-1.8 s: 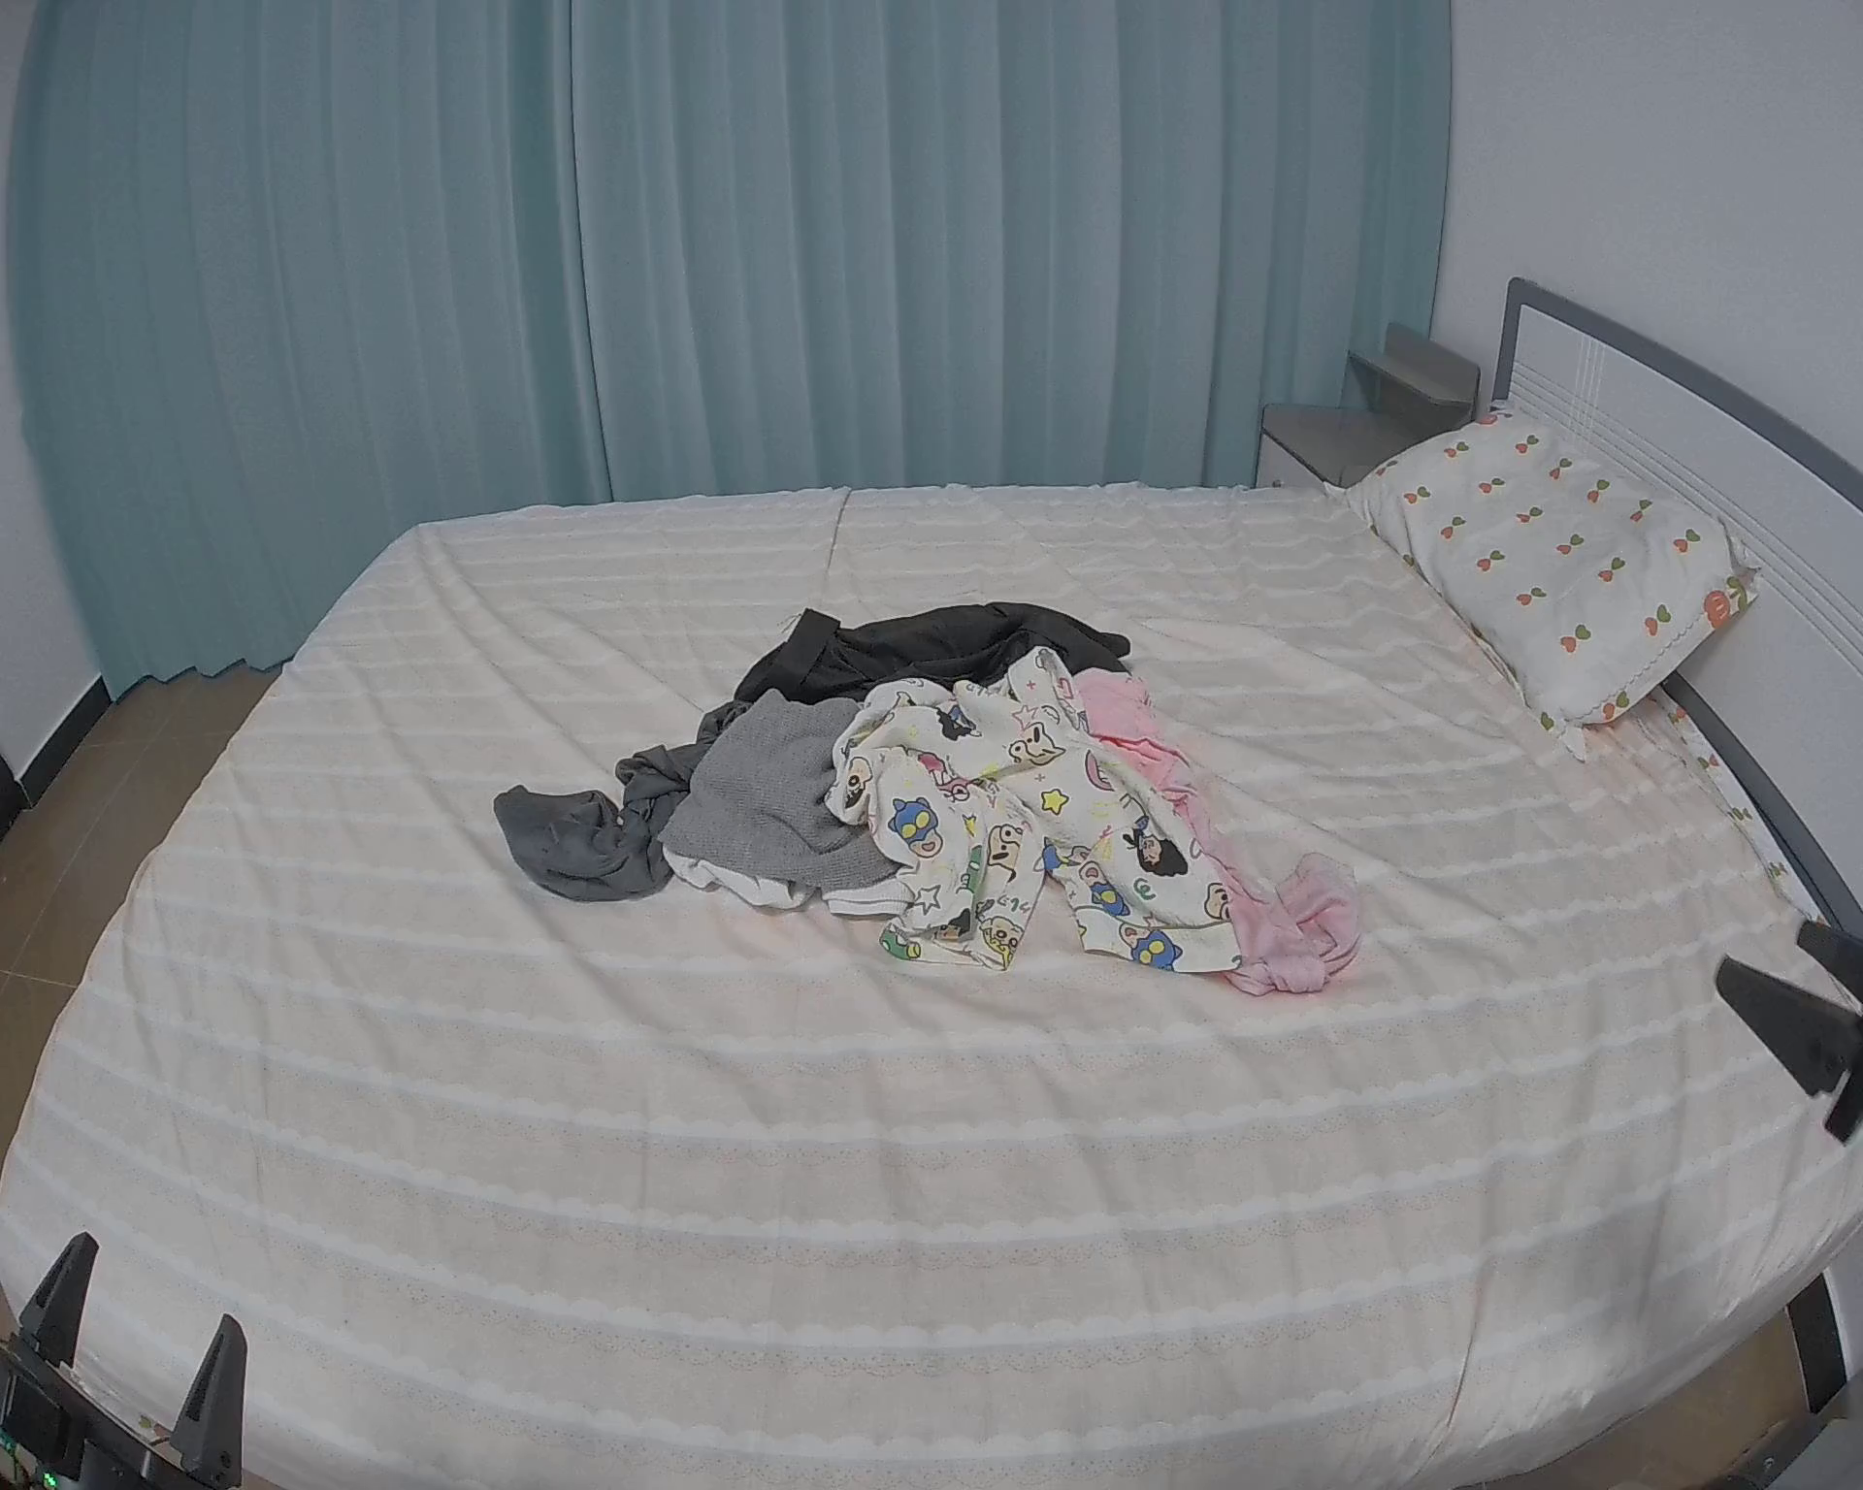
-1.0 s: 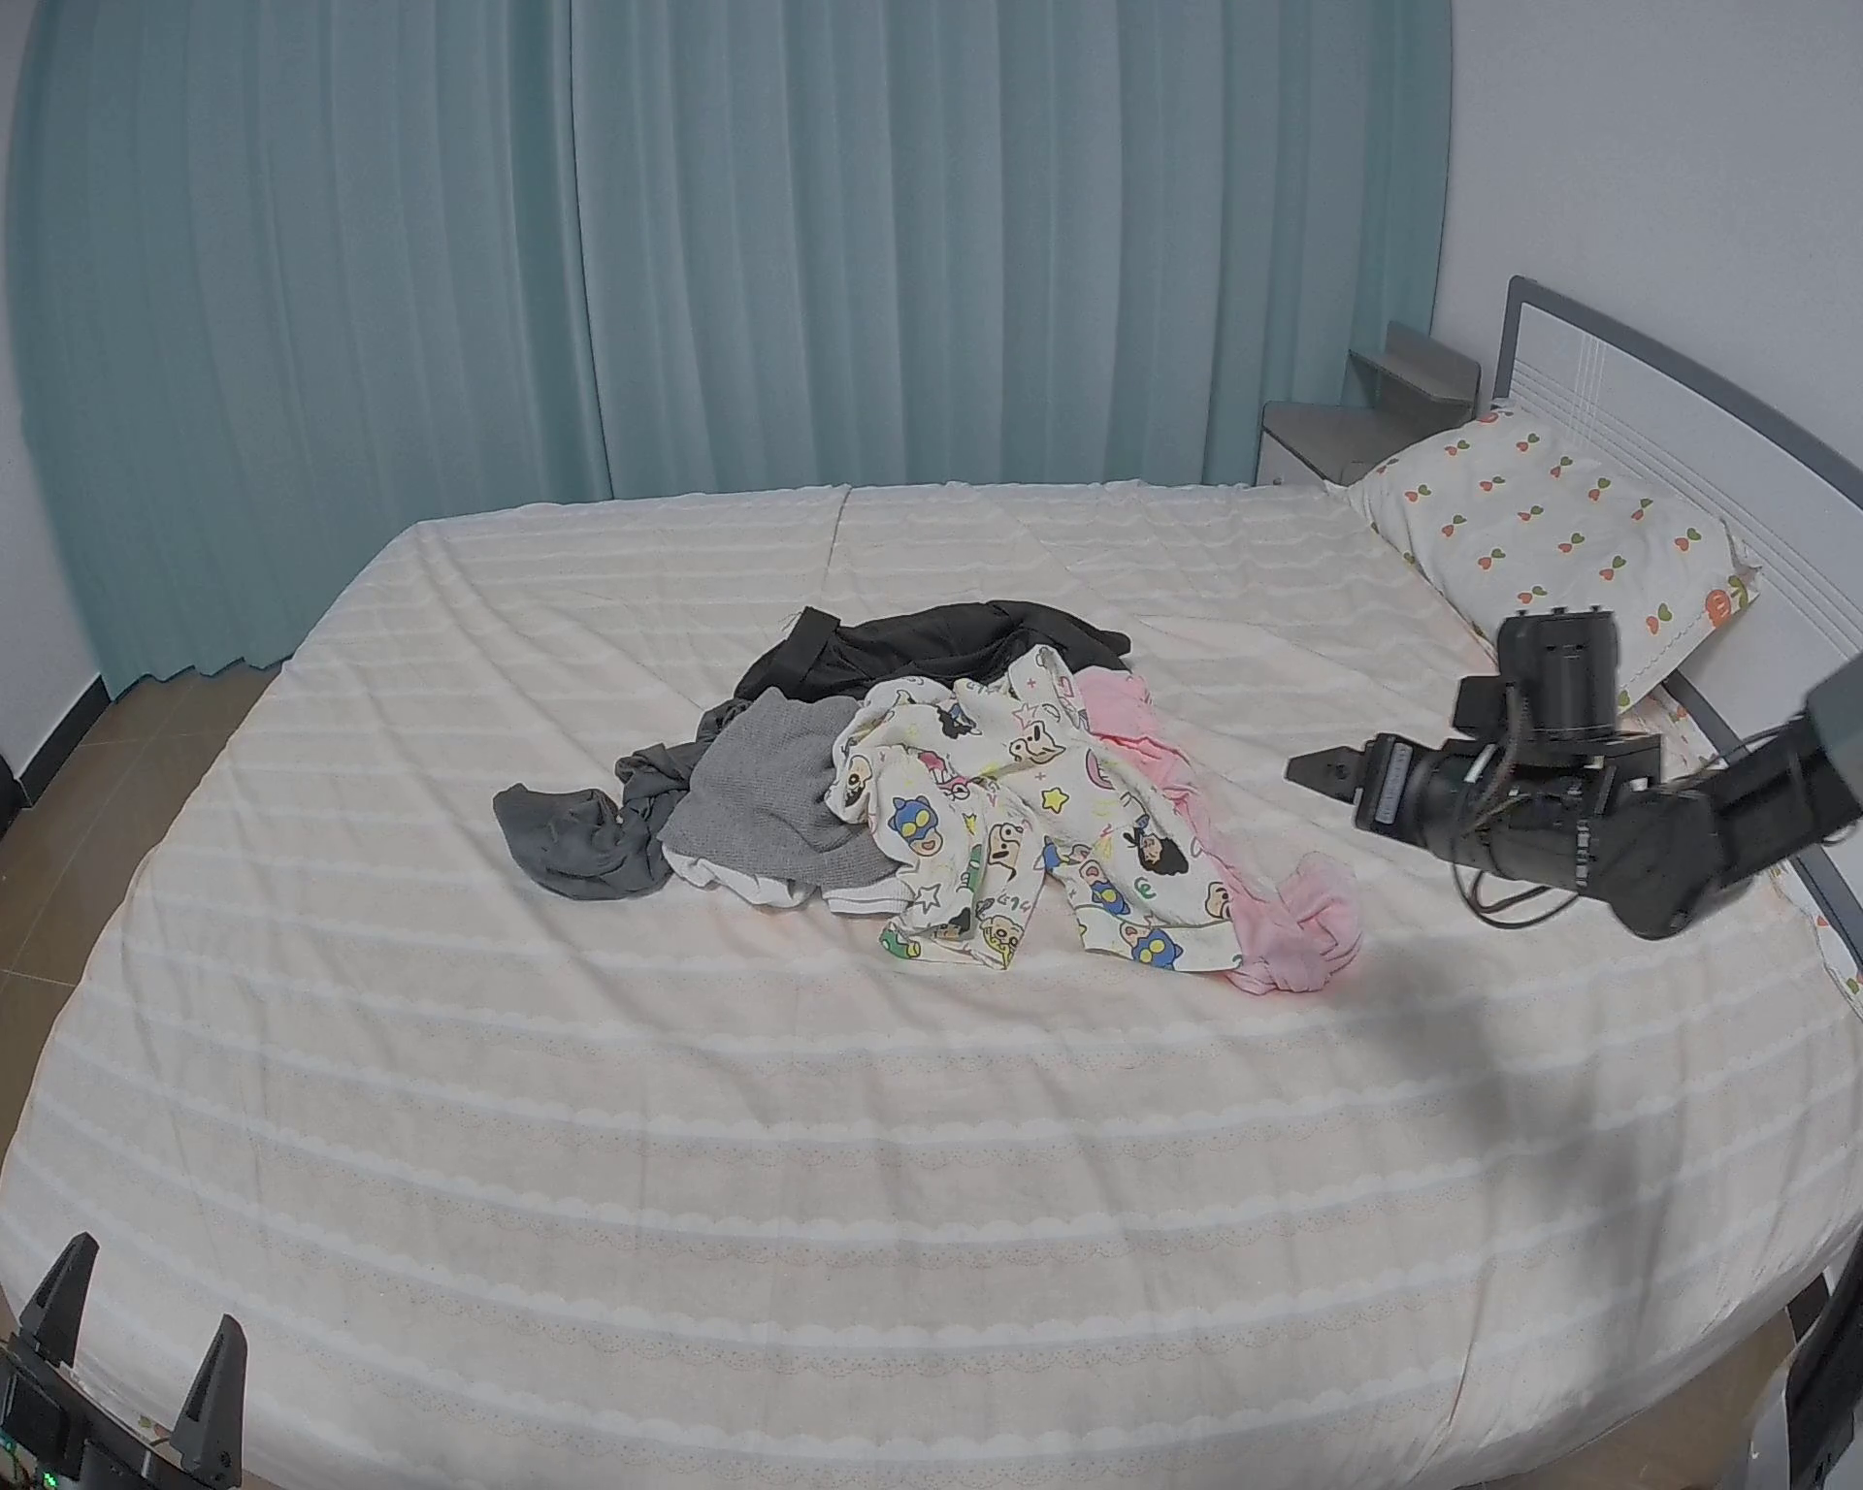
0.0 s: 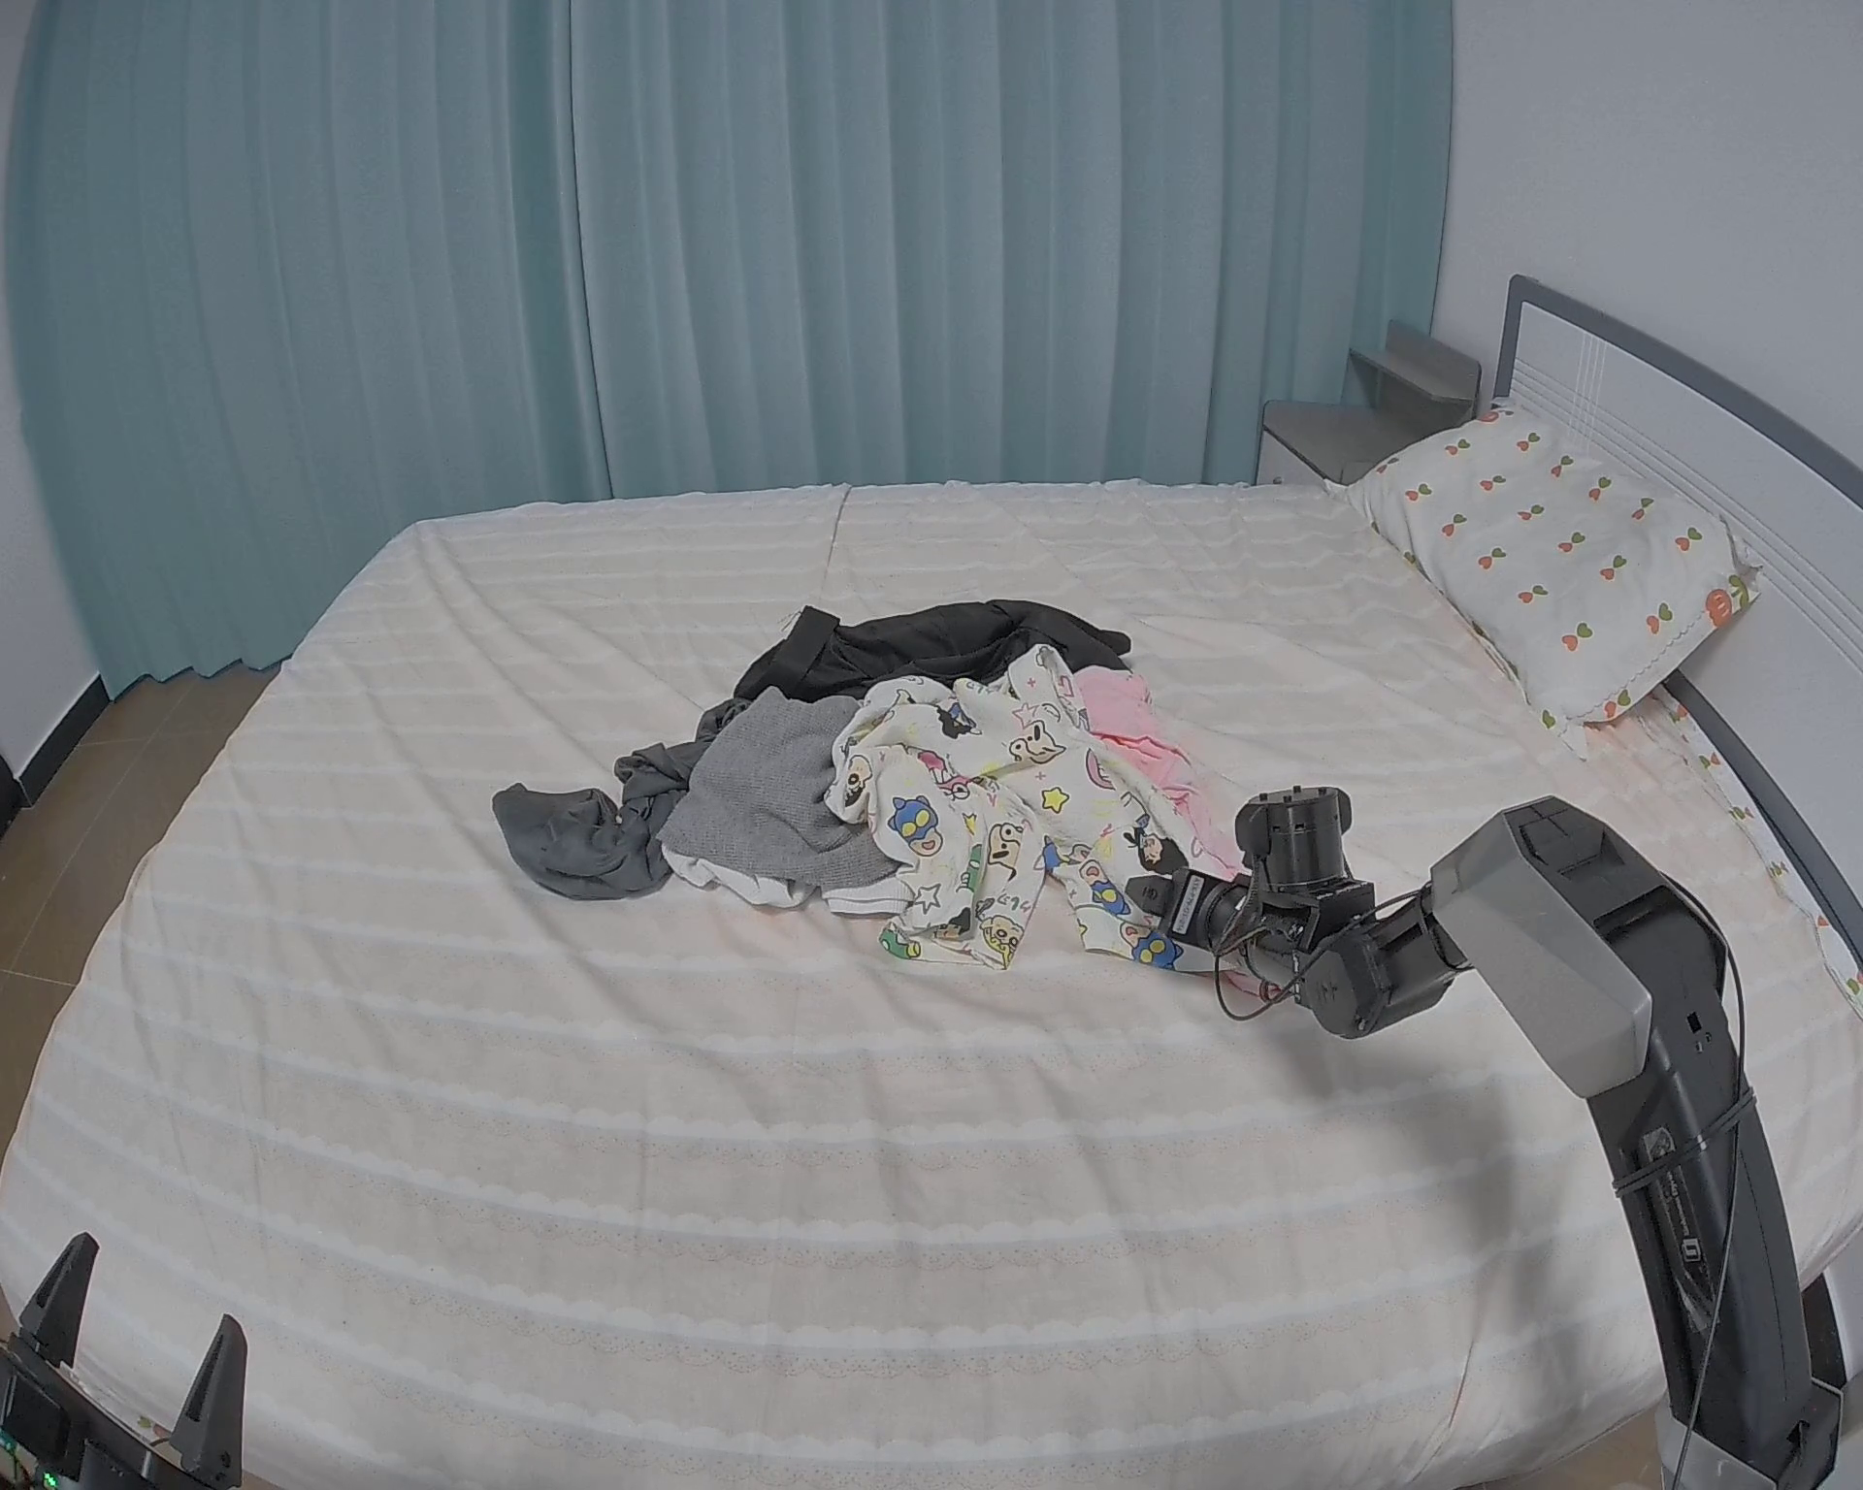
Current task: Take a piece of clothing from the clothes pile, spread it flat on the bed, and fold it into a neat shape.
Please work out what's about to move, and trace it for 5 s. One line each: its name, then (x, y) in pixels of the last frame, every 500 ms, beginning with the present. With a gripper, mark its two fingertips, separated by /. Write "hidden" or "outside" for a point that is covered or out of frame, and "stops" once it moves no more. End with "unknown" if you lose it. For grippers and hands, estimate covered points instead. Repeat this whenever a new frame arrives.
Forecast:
cartoon print pajama shirt: (1022, 818) (1027, 830) (1031, 842) (1051, 875) (1062, 902) (1062, 902) (1059, 899) (1054, 898) (1065, 902) (1087, 923) (1121, 915)
robot's left gripper: (96, 1243)/(231, 1320) (95, 1243)/(231, 1320) (96, 1243)/(231, 1320) (95, 1243)/(231, 1320) (95, 1243)/(231, 1320) (95, 1243)/(231, 1320) (95, 1243)/(231, 1320) (95, 1242)/(231, 1320) (91, 1234)/(227, 1313) (136, 1058)/(254, 1172) (528, 1067)/(668, 1200)
robot's right gripper: (1143, 888)/(1231, 918) (1192, 903)/(1197, 905) (1202, 954)/(1206, 955) (1251, 1127)/(1255, 1127) (1182, 1092)/(1269, 1105) (1163, 1088)/(1255, 1106) (1155, 1107)/(1179, 1110) (1178, 1029)/(1182, 1031) (1201, 942)/(1205, 943) (1165, 855)/(1168, 856) (1171, 622)/(1174, 625)

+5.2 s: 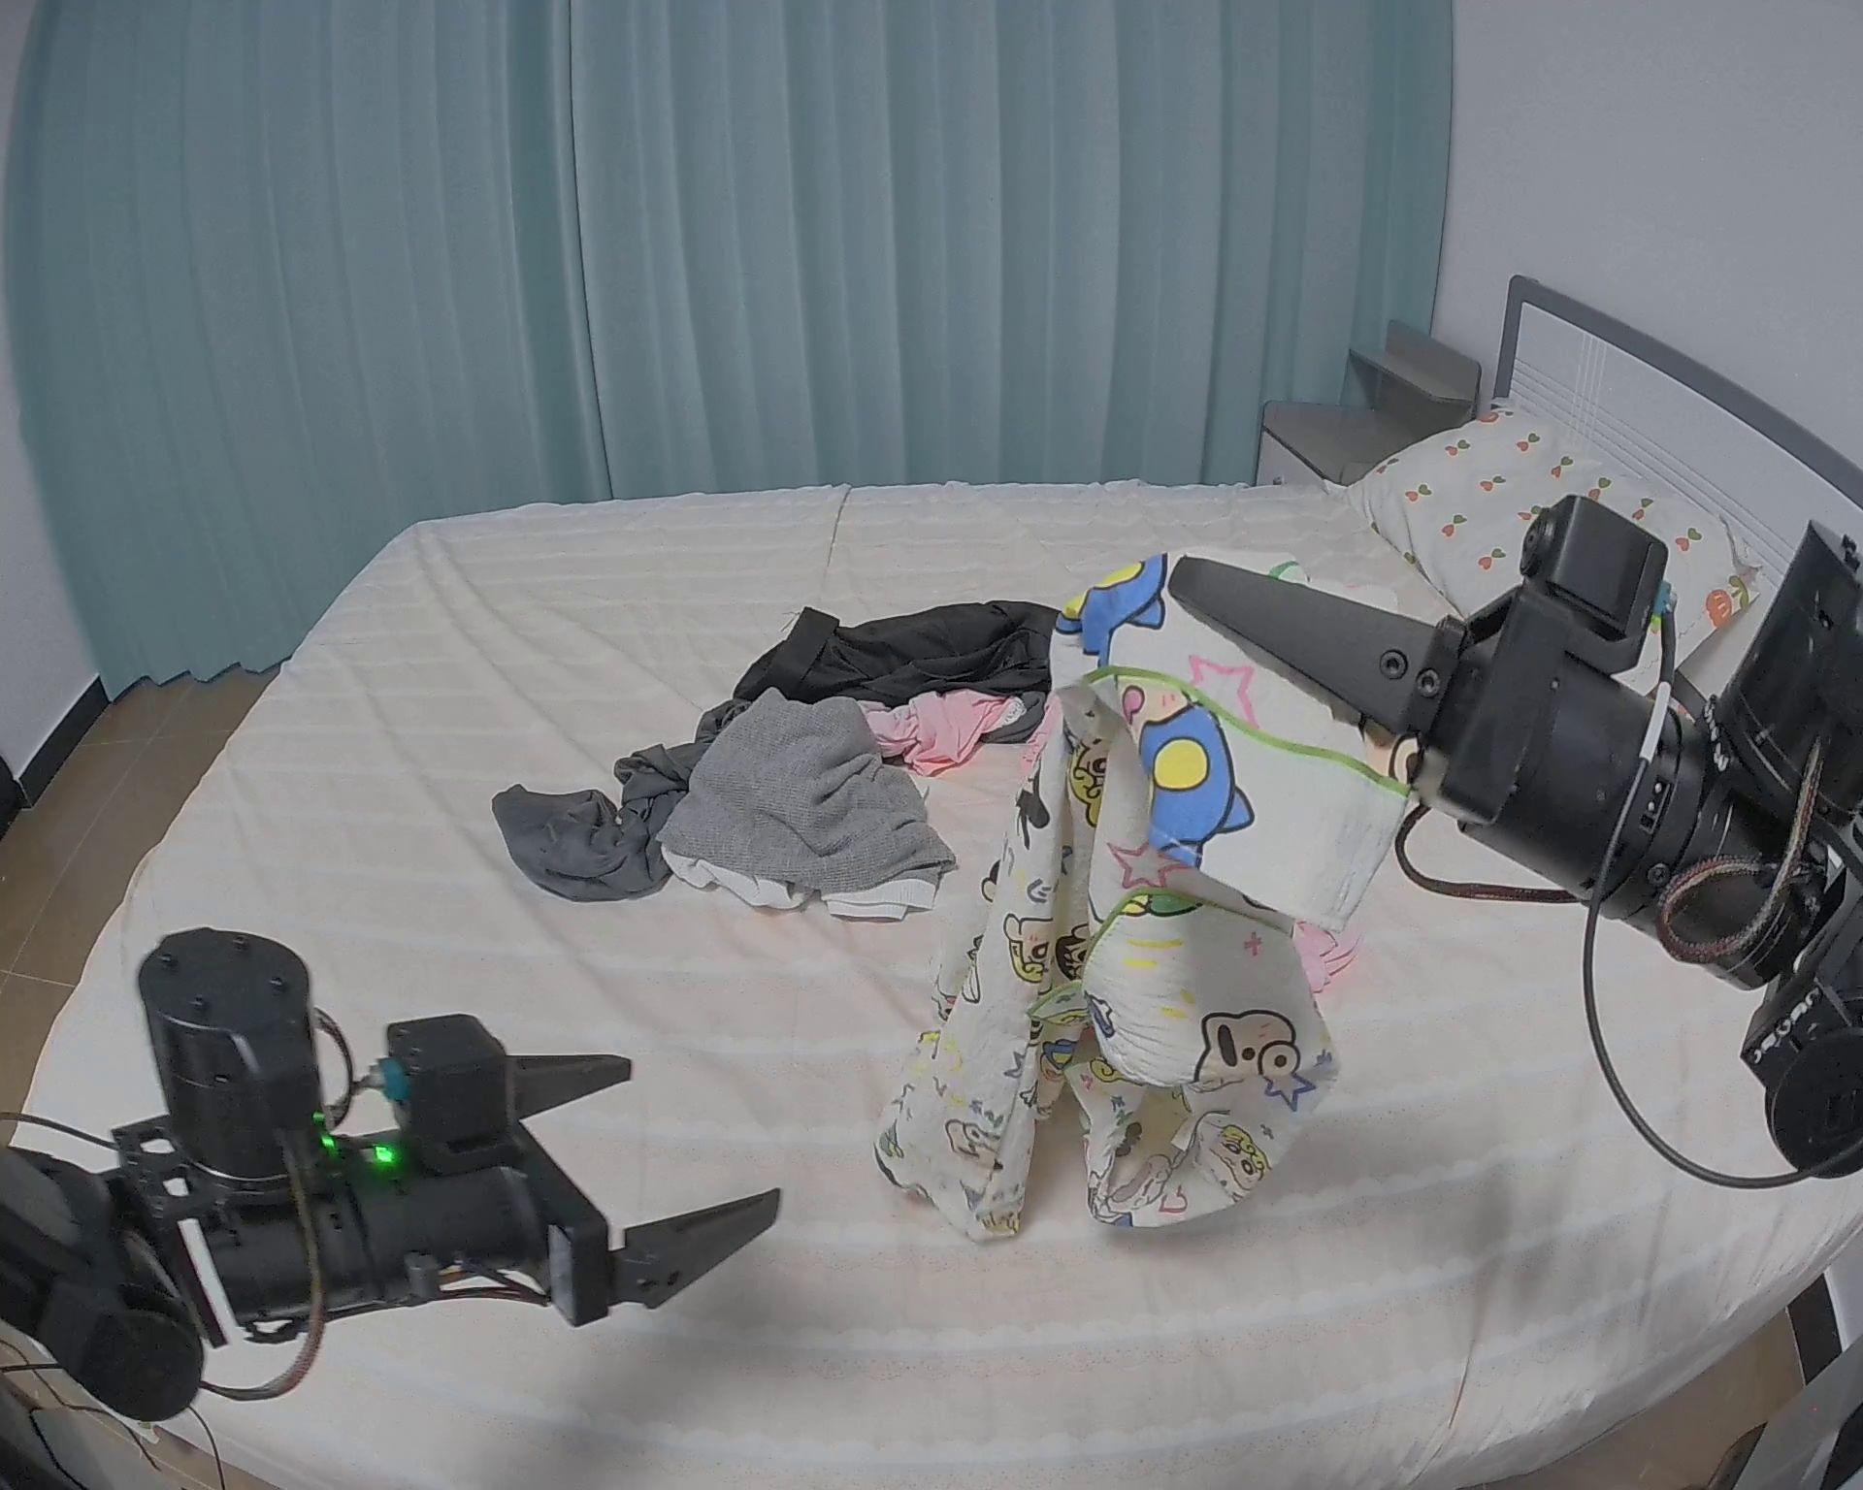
cartoon print pajama shirt: (1141, 902) (1144, 897) (1148, 891) (1150, 885) (1143, 885) (1176, 920) (1173, 1002) (1089, 864) (1048, 770) (1057, 821) (1056, 836)
robot's left gripper: (648, 1077)/(789, 1199) (817, 1174)/(963, 1258) (883, 1150)/(1028, 1210) (913, 1159)/(1054, 1208) (944, 1164)/(1061, 1199) (951, 1198)/(957, 1199) (767, 979)/(773, 978) (594, 684)/(599, 681) (471, 521)/(477, 517) (535, 627)/(540, 623) (540, 643)/(545, 639)
robot's right gripper: (1187, 555)/(1189, 559) (1177, 512)/(1179, 517) (1160, 526)/(1162, 531) (1159, 510)/(1161, 515) (1135, 517)/(1136, 523) (1245, 537)/(1246, 543) (1381, 665)/(1383, 670) (1463, 466)/(1467, 471) (1491, 394)/(1494, 399) (1452, 461)/(1456, 465) (1445, 461)/(1449, 466)

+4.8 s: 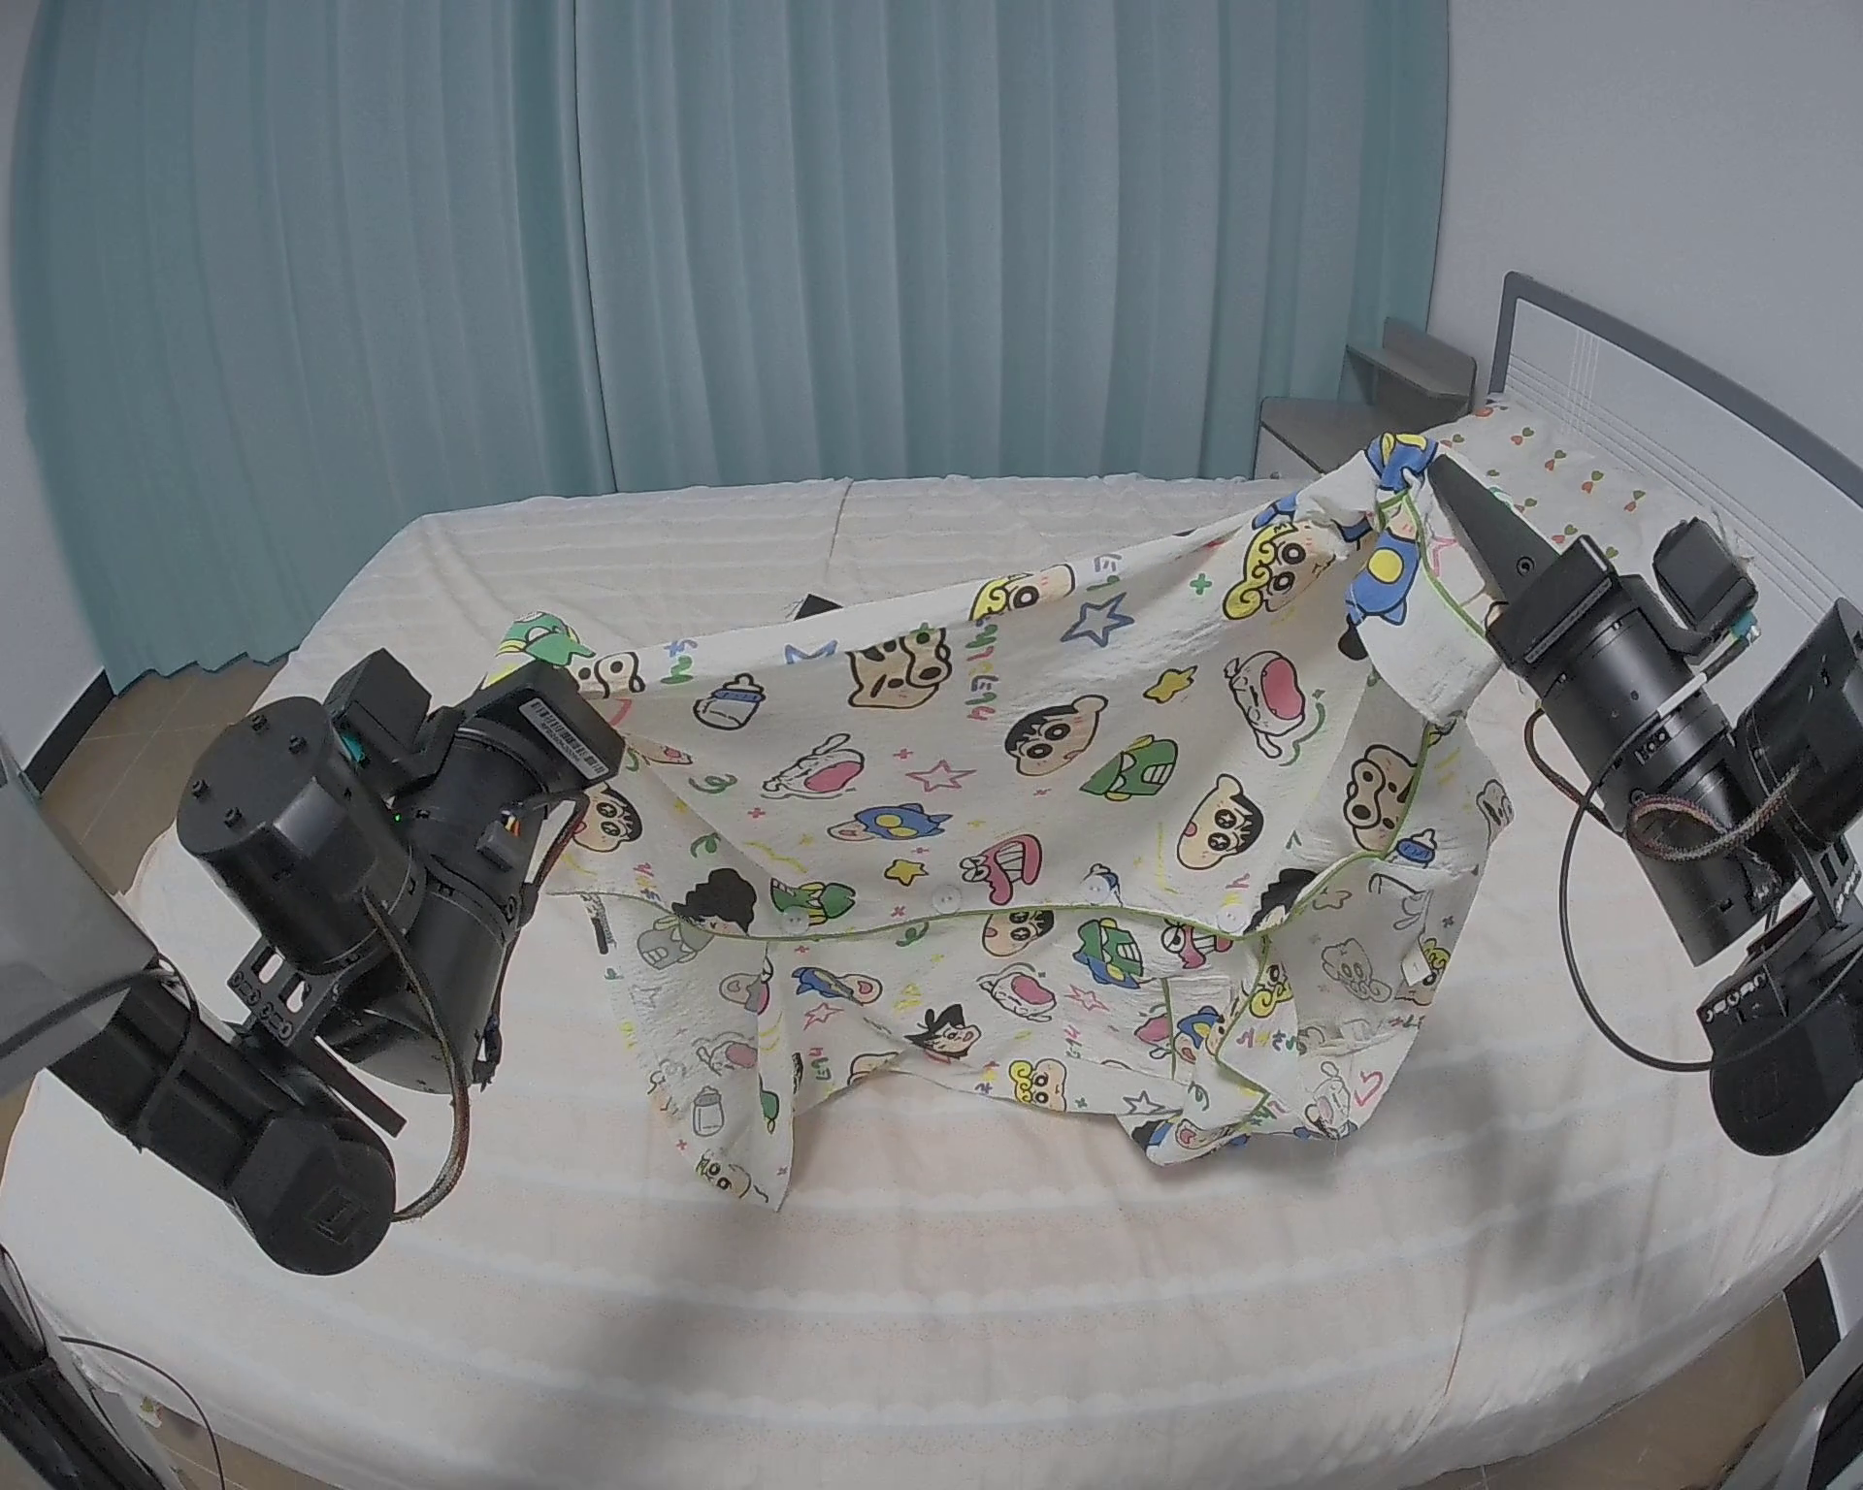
cartoon print pajama shirt: (1057, 835) (1054, 838) (1039, 829) (1022, 822) (1001, 818) (982, 816) (976, 818) (977, 821) (985, 809) (996, 792) (1001, 811)
robot's left gripper: (540, 641)/(545, 638) (520, 634)/(525, 631) (495, 628)/(501, 624) (485, 626)/(491, 622) (460, 607)/(465, 603) (437, 588)/(442, 584) (434, 586)/(439, 582) (437, 591)/(442, 587) (432, 584)/(438, 580) (416, 566)/(421, 562) (356, 545)/(361, 541)
robot's right gripper: (1446, 467)/(1450, 472) (1444, 458)/(1448, 462) (1432, 462)/(1436, 467) (1421, 468)/(1425, 473) (1417, 470)/(1421, 474) (1410, 469)/(1414, 474) (1410, 469)/(1414, 473) (1412, 473)/(1416, 478) (1429, 466)/(1432, 471) (1467, 432)/(1469, 437) (1554, 389)/(1555, 394)

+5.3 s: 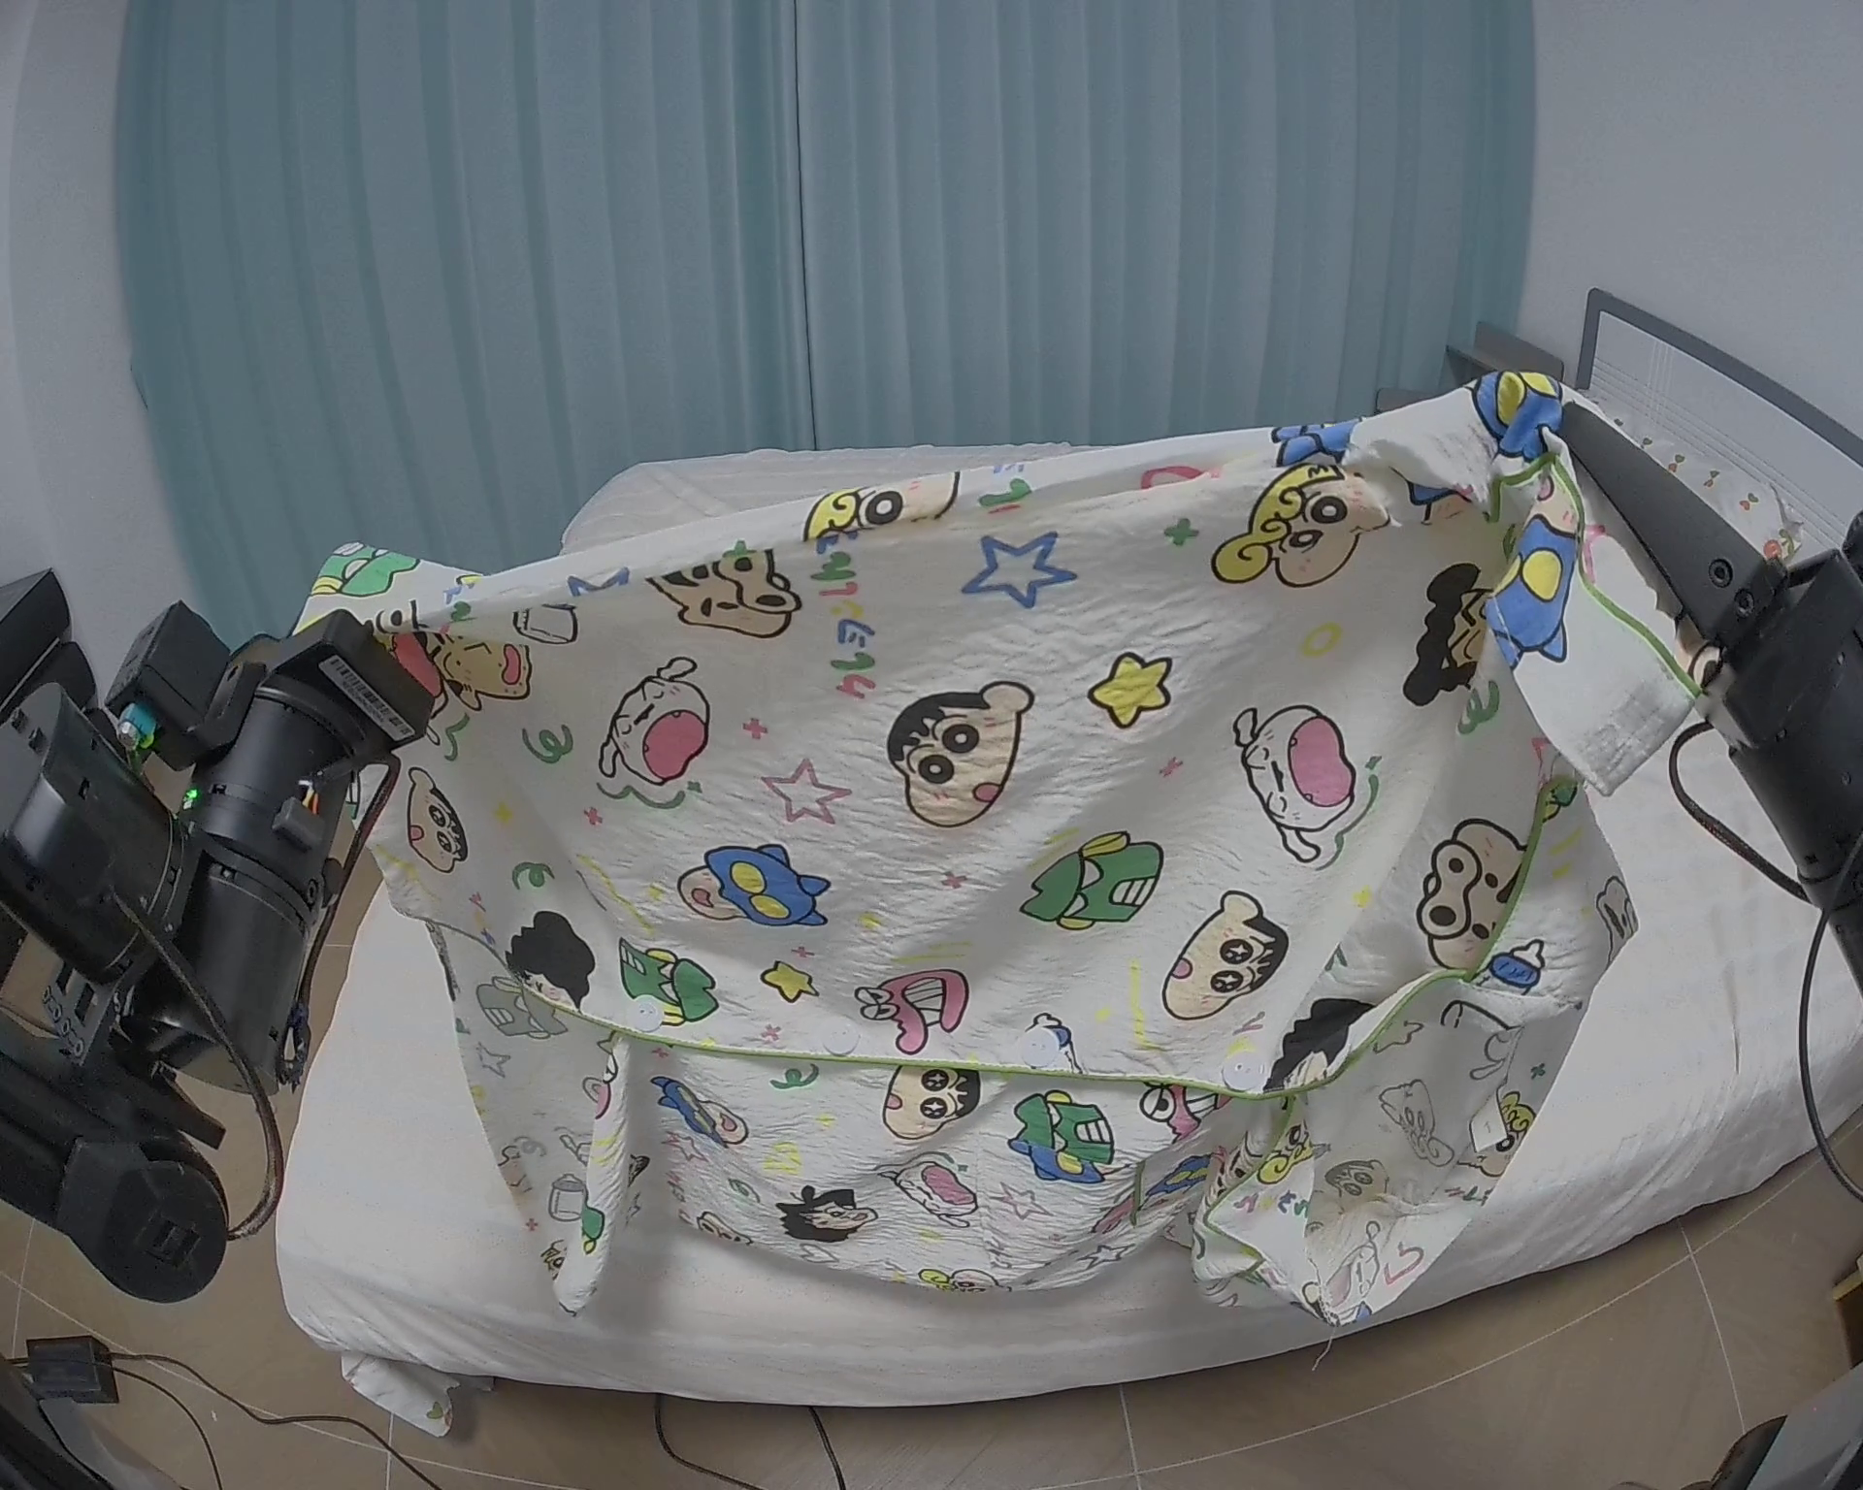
cartoon print pajama shirt: (1001, 844) (999, 919) (990, 954) (1001, 995) (981, 1071) (974, 1152) (967, 1194) (967, 1183) stops
robot's left gripper: (354, 576)/(360, 573) (433, 669)/(439, 666) (502, 694)/(507, 692) (565, 743)/(570, 741) (624, 787)/(630, 786) (671, 882)/(676, 881) (618, 917)/(732, 893) (579, 909)/(687, 878) (540, 923)/(643, 883) (530, 1018)/(619, 940) (526, 1032)/(603, 940)
robot's right gripper: (1571, 416)/(1571, 422) (1441, 549)/(1444, 552) (1379, 617)/(1384, 620) (1333, 627)/(1338, 630) (1284, 705)/(1290, 707) (1219, 836)/(1234, 843) (1187, 810)/(1249, 882) (1277, 760)/(1301, 871) (1289, 815)/(1327, 922) (1312, 1034)/(1394, 1083) (1350, 1104)/(1453, 1103)

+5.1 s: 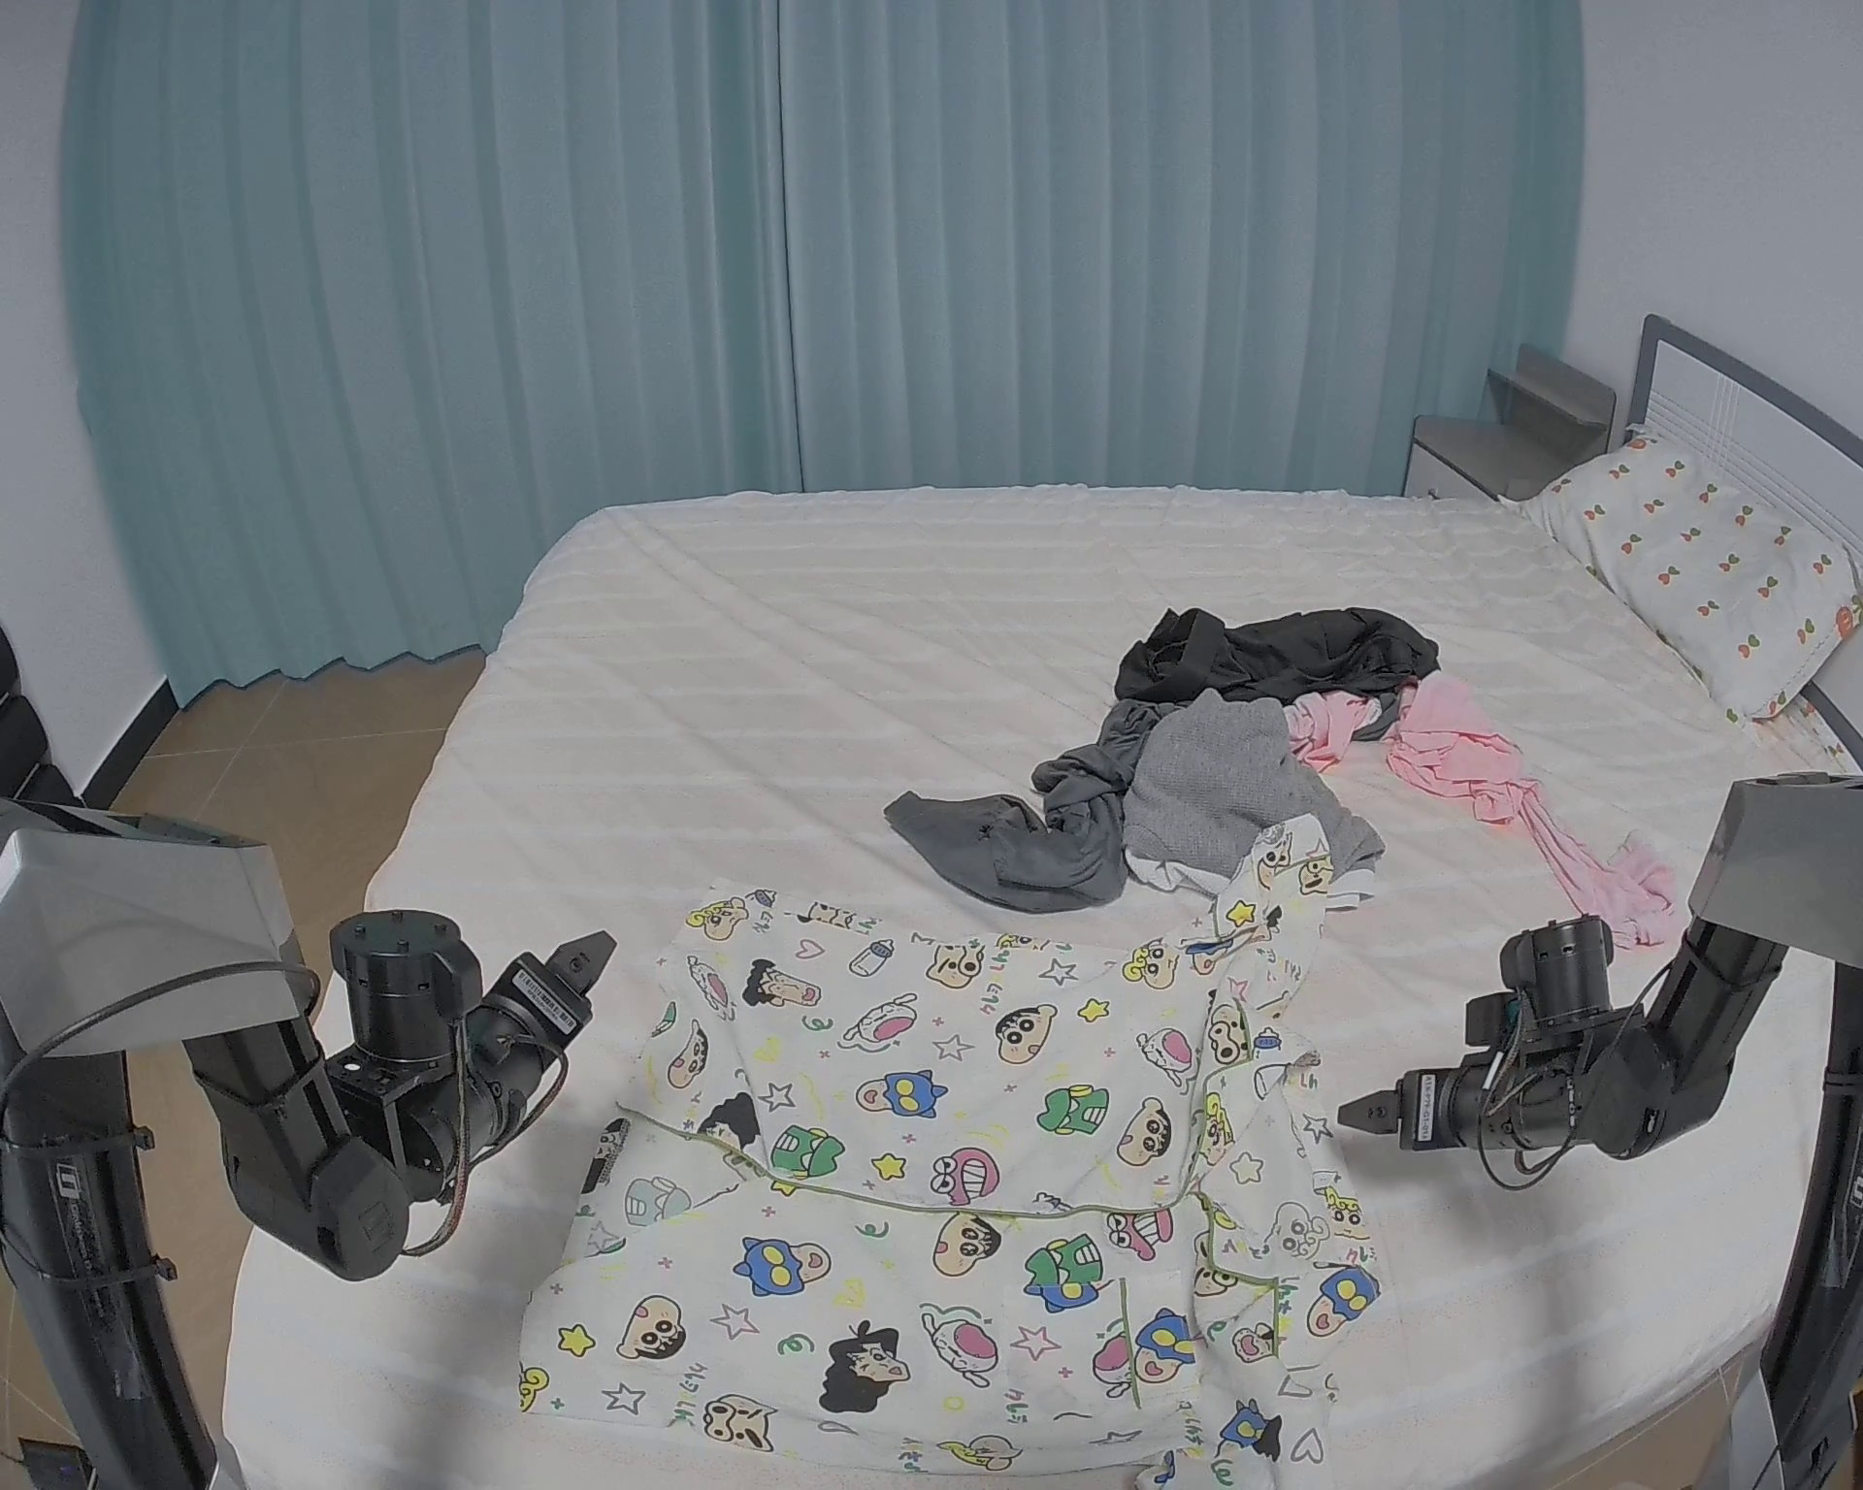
cartoon print pajama shirt: (967, 1179) (967, 1179) (973, 1179) (981, 1179) (990, 1179) (1018, 1174) (1022, 1173) (1022, 1173) (1019, 1148) (1012, 1088) (1008, 1054)
robot's left gripper: (526, 1041)/(603, 950) (528, 1055)/(606, 966) (538, 1069)/(618, 984) (540, 1072)/(620, 987) (540, 1082)/(621, 999) (548, 1100)/(631, 1019) (572, 1146)/(665, 1083) (569, 1194)/(669, 1147) (564, 1207)/(664, 1161) (566, 1215)/(666, 1170) (569, 1221)/(669, 1176)
robot's right gripper: (1338, 1118)/(1443, 1112) (1278, 1143)/(1387, 1126) (1294, 1150)/(1352, 1141) (1325, 1140)/(1331, 1139) (1439, 1107)/(1444, 1107) (1511, 1086)/(1516, 1086) (1475, 1060)/(1569, 1065) (1473, 1002)/(1570, 1011) (1289, 1168)/(1397, 1176) (1262, 1332)/(1376, 1309) (1214, 1306)/(1328, 1293)

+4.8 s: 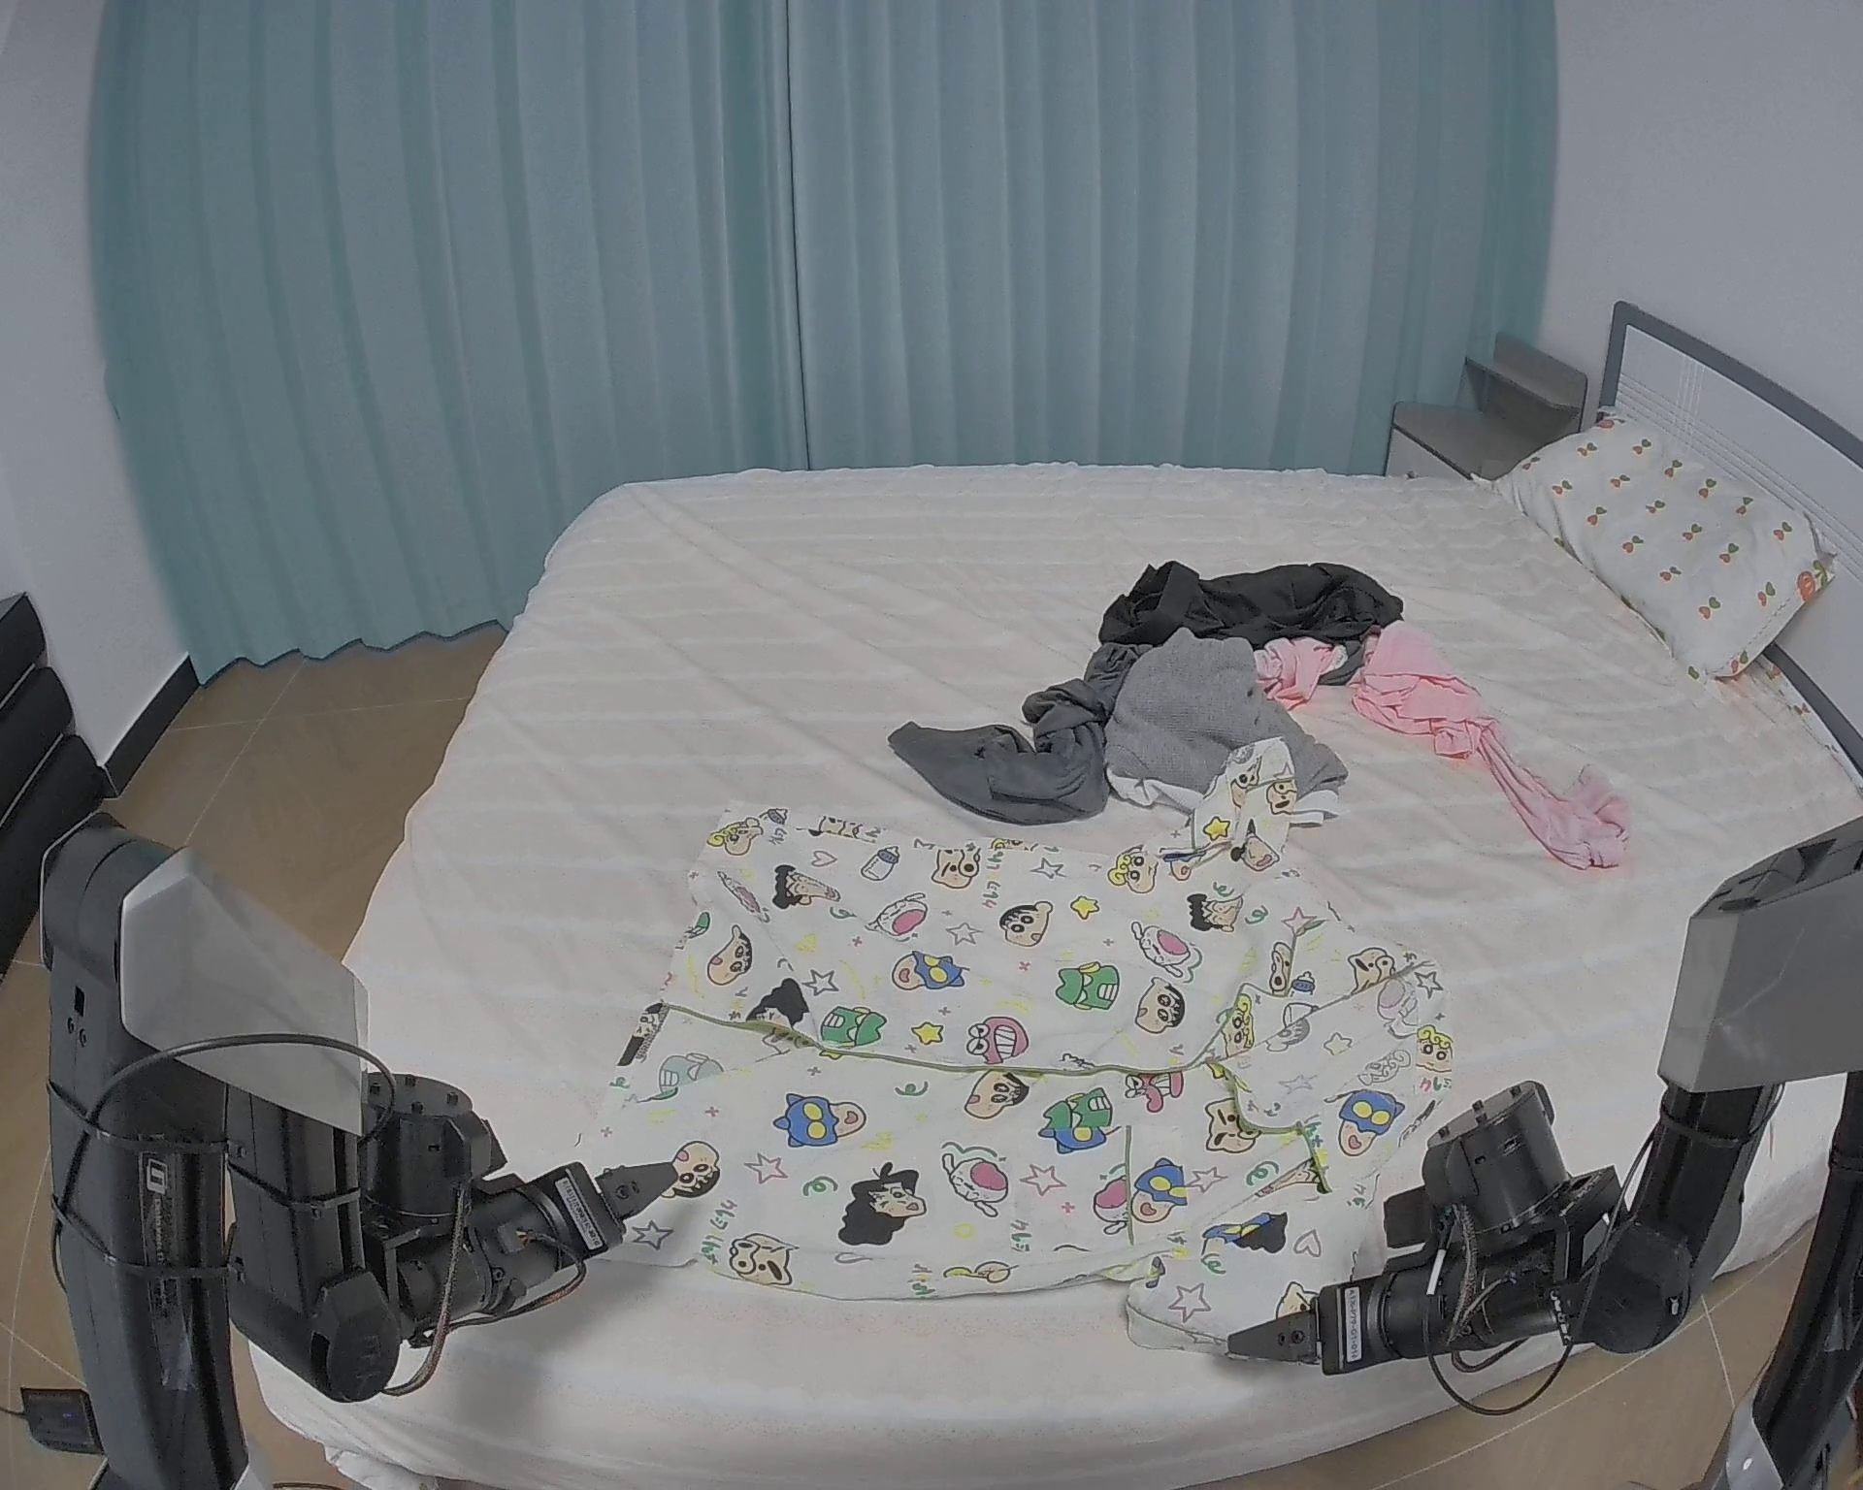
cartoon print pajama shirt: (1007, 1053) (1009, 1055) (1011, 1057) (1013, 1059) (1013, 1059) (1013, 1059) (1019, 1068) (1039, 1080) stops
robot's left gripper: (568, 1219)/(668, 1174) (569, 1221)/(669, 1177) (553, 1246)/(663, 1220) (531, 1239)/(646, 1219) (594, 1232)/(641, 1225) (600, 1247)/(605, 1247) (573, 1266)/(578, 1267) (556, 1289)/(561, 1289) (566, 1268)/(637, 1265) (618, 1263)/(738, 1266) (659, 1297)/(665, 1297)
robot's right gripper: (1231, 1332)/(1346, 1310) (1263, 1327)/(1291, 1323) (1316, 1322)/(1322, 1321) (1326, 1324)/(1333, 1322) (1328, 1326)/(1334, 1324) (1339, 1339)/(1344, 1337) (1367, 1360)/(1372, 1357) (1407, 1412)/(1413, 1408) (1406, 1383)/(1412, 1380) stops

